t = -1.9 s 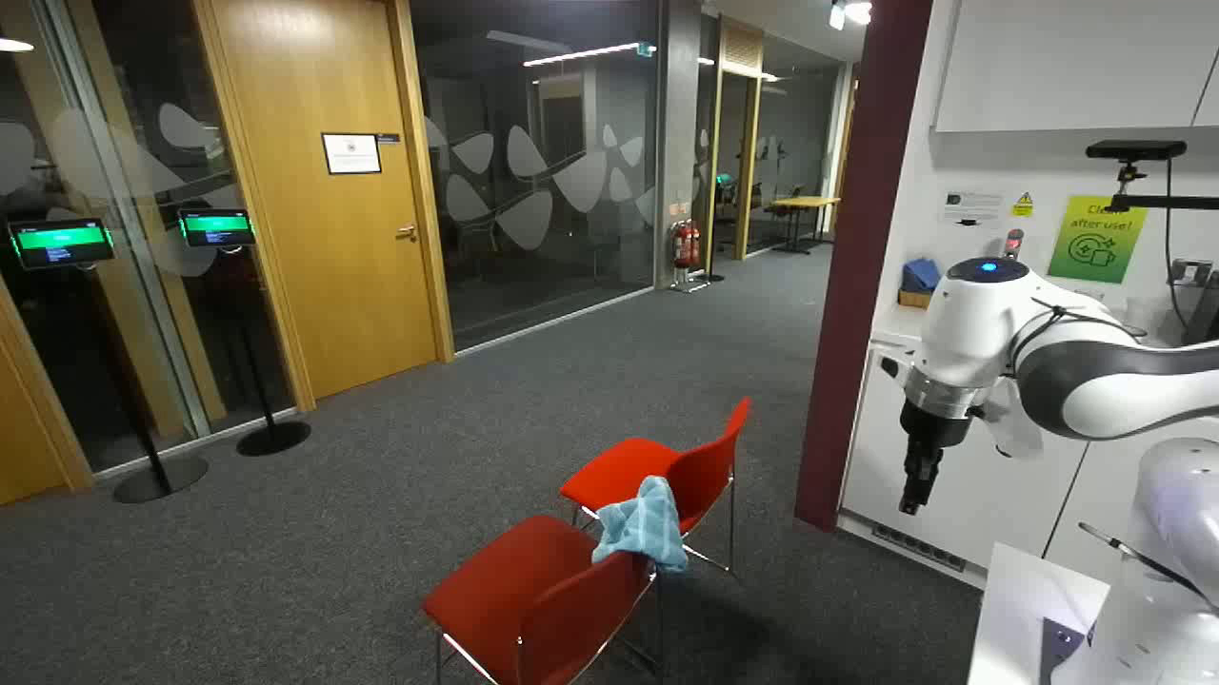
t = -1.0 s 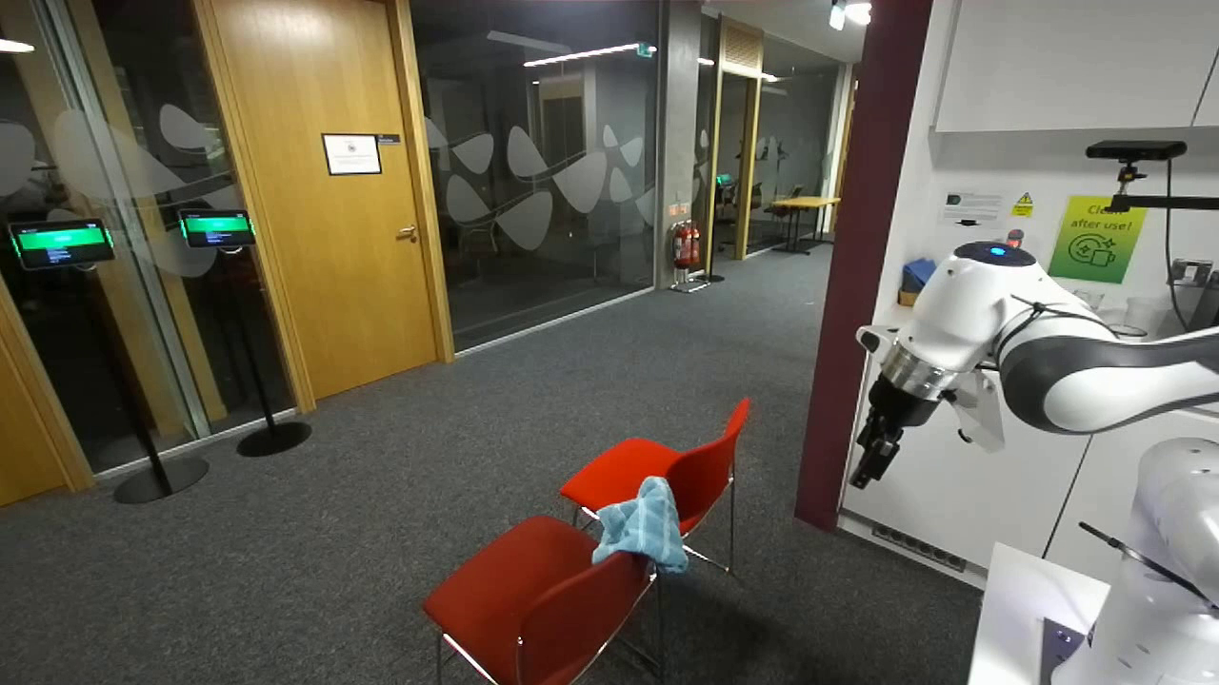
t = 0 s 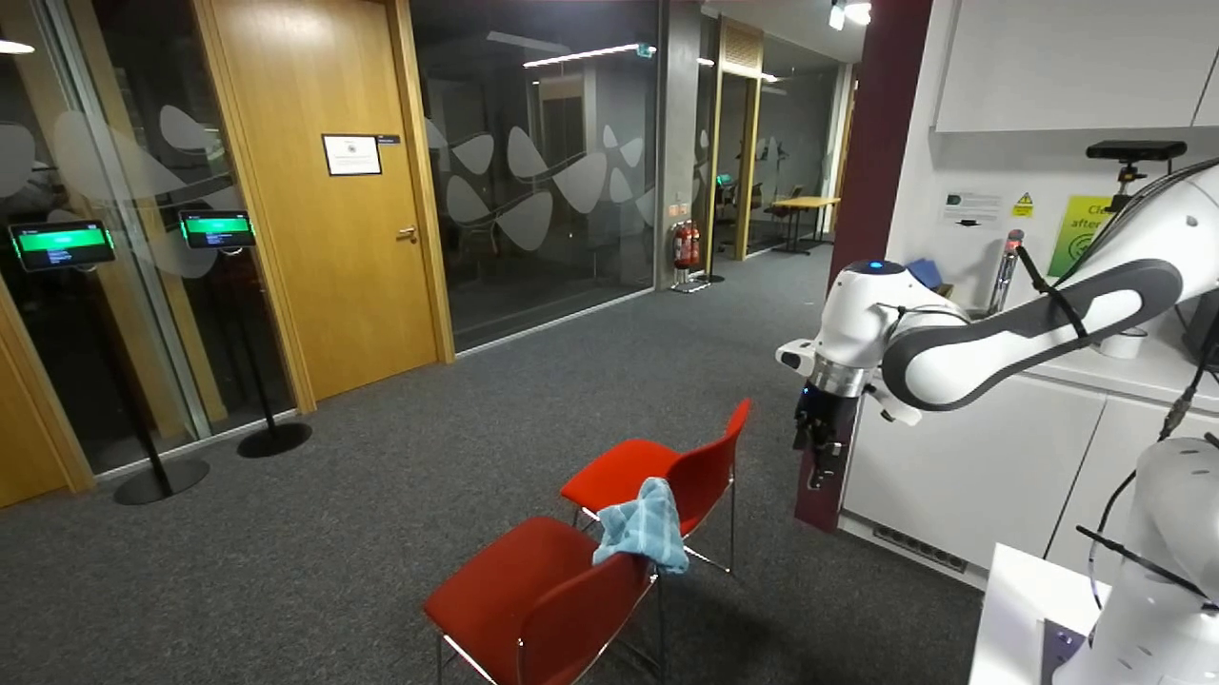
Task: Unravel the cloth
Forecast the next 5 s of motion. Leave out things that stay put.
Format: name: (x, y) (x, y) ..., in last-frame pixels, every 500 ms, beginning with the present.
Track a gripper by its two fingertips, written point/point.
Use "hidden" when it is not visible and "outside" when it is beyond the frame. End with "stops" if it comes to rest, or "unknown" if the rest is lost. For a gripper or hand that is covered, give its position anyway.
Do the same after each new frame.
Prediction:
gripper: (796, 447)/(810, 484) (795, 444)/(816, 484) (762, 451)/(790, 489) (721, 456)/(746, 491) (696, 461)/(719, 495) (691, 464)/(714, 499) (667, 465)/(692, 501) (648, 470)/(674, 502) (639, 469)/(664, 498) (643, 468)/(667, 495) (635, 474)/(657, 500)

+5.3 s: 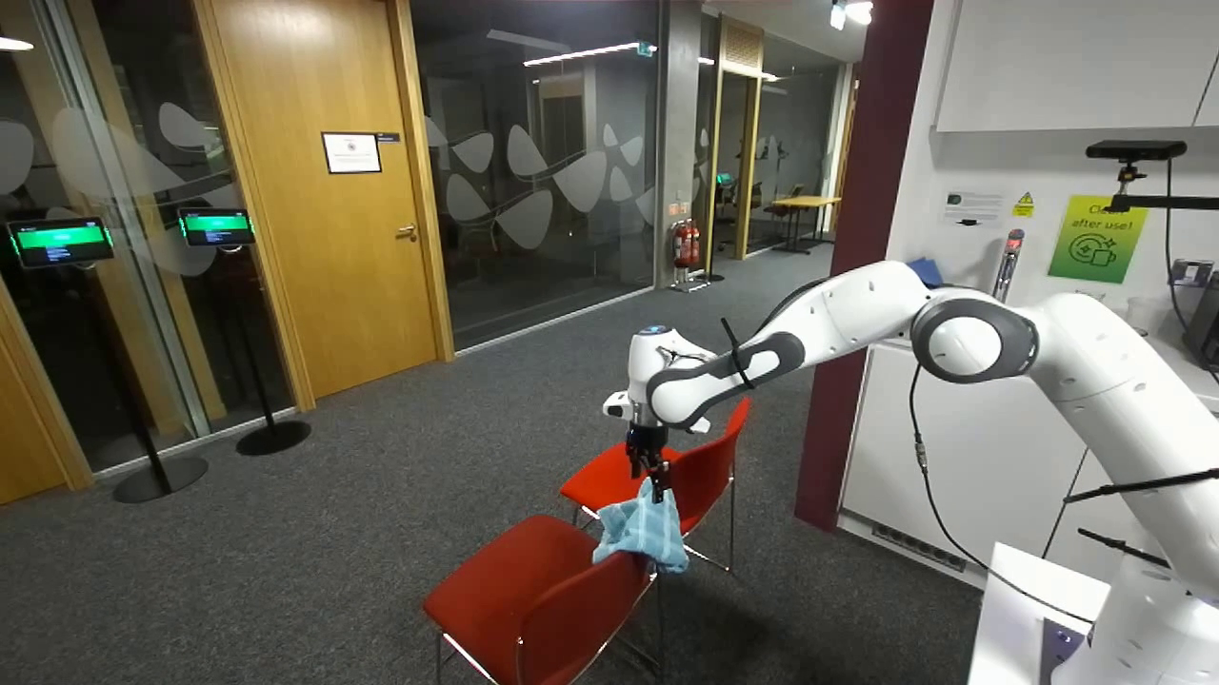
light blue checked cloth: (642, 529) (642, 529) (642, 529) (642, 529) (642, 529) (643, 521) (610, 505) (590, 515) (606, 522) (614, 547) (603, 594)
gripper: (636, 477)/(656, 501) (641, 486)/(659, 507) (639, 495)/(656, 515) (638, 503)/(653, 520) (640, 508)/(644, 514) (632, 496)/(633, 497) (613, 446)/(614, 447) (602, 444)/(603, 446) (623, 467)/(624, 469) (671, 496)/(673, 498) (686, 502)/(701, 518)

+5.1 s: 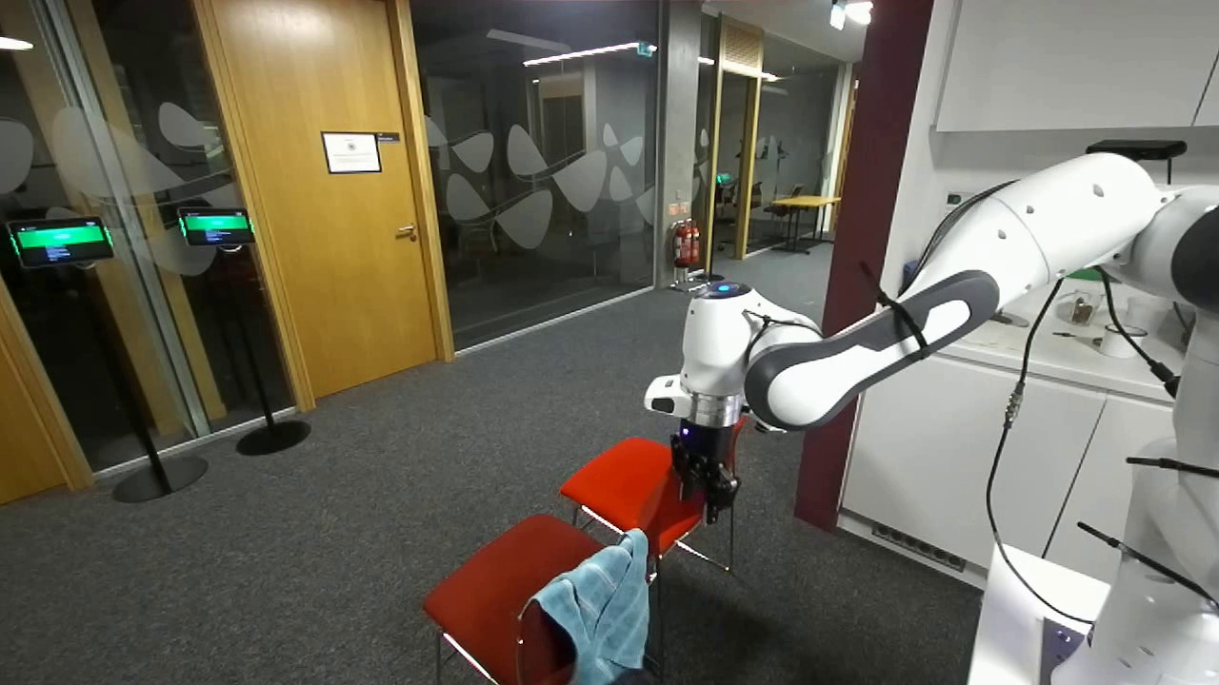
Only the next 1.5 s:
gripper: (685, 499)/(705, 520) (680, 486)/(713, 521) (663, 465)/(687, 507) (668, 451)/(680, 496)

